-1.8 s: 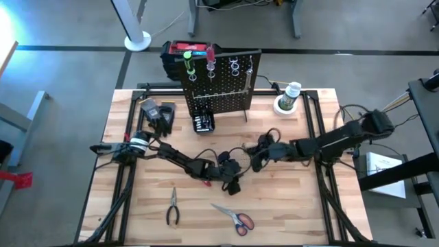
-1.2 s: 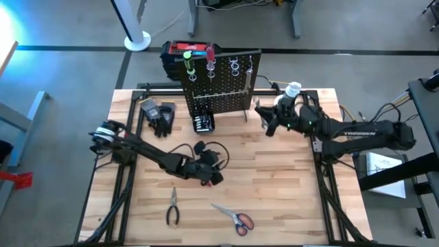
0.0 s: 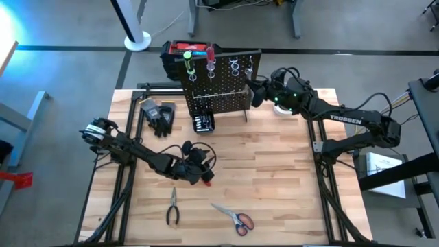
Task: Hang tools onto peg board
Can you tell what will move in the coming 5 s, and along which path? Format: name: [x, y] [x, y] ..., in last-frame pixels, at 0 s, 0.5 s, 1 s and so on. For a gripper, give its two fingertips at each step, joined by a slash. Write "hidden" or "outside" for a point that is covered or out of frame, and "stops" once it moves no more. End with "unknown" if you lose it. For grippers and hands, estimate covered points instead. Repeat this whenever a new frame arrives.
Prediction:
red T-handle hex key: [205, 179] [205, 179] [205, 179] [205, 179] [205, 180] [206, 180] [207, 181] [212, 184] [218, 186] stops
robot's left gripper: [210, 151]/[214, 157] [210, 151]/[214, 157] [208, 153]/[212, 159] [204, 173]/[205, 180] [202, 177]/[202, 183] [202, 175]/[202, 182] [203, 174]/[204, 181] [204, 171]/[204, 179] [217, 177]/[217, 186] [219, 181]/[219, 190] [220, 185]/[220, 188]
robot's right gripper: [247, 80]/[247, 80] [248, 87]/[249, 86] [247, 115]/[251, 110] [249, 159]/[249, 153] [225, 169]/[224, 163] [213, 177]/[212, 172] [214, 177]/[214, 177] [219, 192]/[219, 192] [229, 189]/[229, 189] [227, 185]/[227, 185] [227, 185]/[227, 185]

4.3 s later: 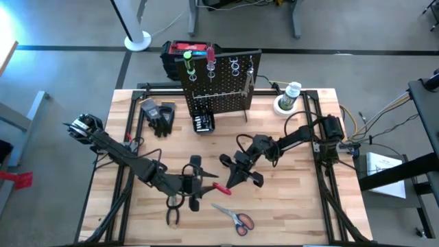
red T-handle hex key: [222, 188] [221, 187] [221, 186] [218, 172] [219, 165] [220, 163] [224, 155] [237, 116] [242, 71] [236, 52] [235, 56]
robot's left gripper: [219, 178]/[218, 186] [221, 183]/[220, 190] [220, 185]/[220, 187] [217, 172]/[217, 174] [218, 164]/[219, 166] [219, 162]/[220, 164] [217, 159]/[218, 163] [209, 146]/[213, 155] [211, 154]/[214, 161] stops
robot's right gripper: [228, 187]/[228, 187] [227, 185]/[227, 185] [228, 185]/[226, 184] [231, 170]/[229, 164] [230, 167]/[228, 159] [224, 166]/[223, 161] [225, 160]/[225, 159] [242, 116]/[242, 115] [249, 70]/[249, 68] [241, 50]/[242, 49] [241, 58]/[241, 57]

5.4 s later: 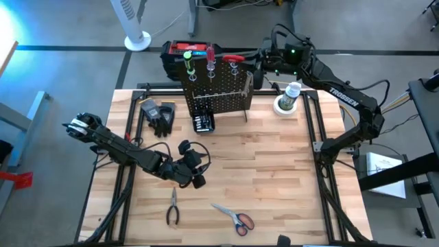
red and gray scissors: [236, 219] [236, 219] [236, 219] [236, 219] [236, 219] [236, 219] [239, 220] [240, 220] [242, 213] [240, 184] [239, 178]
robot's left gripper: [208, 156]/[211, 162] [208, 156]/[211, 163] [206, 157]/[209, 164] [201, 167]/[204, 173] [202, 169]/[205, 175] [211, 188]/[211, 195] [221, 207]/[219, 214] [222, 210]/[220, 216] [222, 204]/[222, 205] [224, 190]/[224, 190] [225, 190]/[225, 190]
robot's right gripper: [239, 62]/[239, 60] [242, 64]/[245, 56] [256, 85]/[258, 76] [253, 140]/[252, 132] [252, 161]/[252, 154] [252, 187]/[250, 181] [250, 203]/[248, 200] [260, 211]/[258, 208] [255, 203]/[254, 200] [255, 185]/[254, 182] [256, 169]/[258, 164]

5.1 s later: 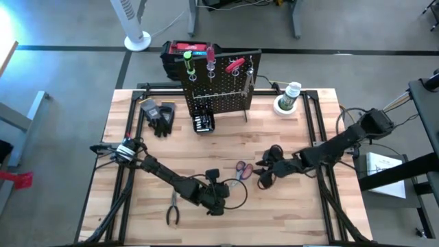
red and gray scissors: [239, 178] [238, 177] [250, 183] [248, 146] [246, 120] [243, 109] [239, 107] [237, 105] [238, 104] [237, 106] [237, 110]
robot's left gripper: [225, 190]/[225, 190] [225, 189]/[225, 189] [220, 185]/[220, 185] [204, 169]/[204, 169] [194, 166]/[194, 166] stops
robot's right gripper: [253, 170]/[256, 164] [247, 170]/[250, 165] [251, 164]/[251, 164] [255, 130]/[255, 130] [259, 104]/[259, 104] [254, 96]/[254, 96] [251, 94]/[251, 94] [249, 93]/[249, 93] [251, 92]/[252, 92] stops

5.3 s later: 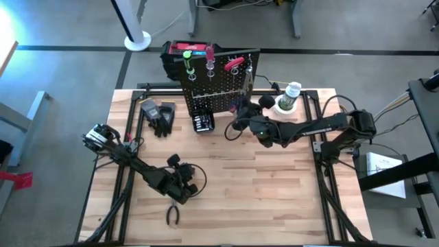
red and gray scissors: [236, 112] [237, 98] [234, 91] [237, 89] [230, 92] [230, 87] [229, 86] [227, 88] [225, 90] stops
robot's right gripper: [245, 98]/[245, 98] [249, 85]/[249, 85] [244, 76]/[244, 76] [253, 75]/[253, 75] [237, 82]/[237, 82] [240, 74]/[240, 74] [238, 73]/[238, 73] [234, 74]/[234, 74] [232, 75]/[233, 75] [229, 82]/[230, 80] [239, 82]/[243, 78]

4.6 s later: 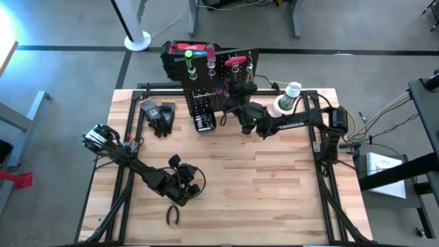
robot's left gripper: [197, 168]/[197, 168] [198, 169]/[198, 169] [197, 170]/[197, 170] [198, 170]/[199, 171] [199, 176]/[200, 179] [190, 192]/[190, 195] [193, 204]/[194, 207] [191, 205]/[192, 210] [175, 210]/[177, 217] [174, 216]/[178, 222] [169, 212]/[174, 218]
robot's right gripper: [230, 82]/[232, 80] [239, 84]/[244, 80] [238, 118]/[243, 114] [225, 153]/[227, 149] [221, 165]/[221, 162] [221, 173]/[221, 167] [221, 173]/[221, 166] [224, 173]/[224, 167] stops

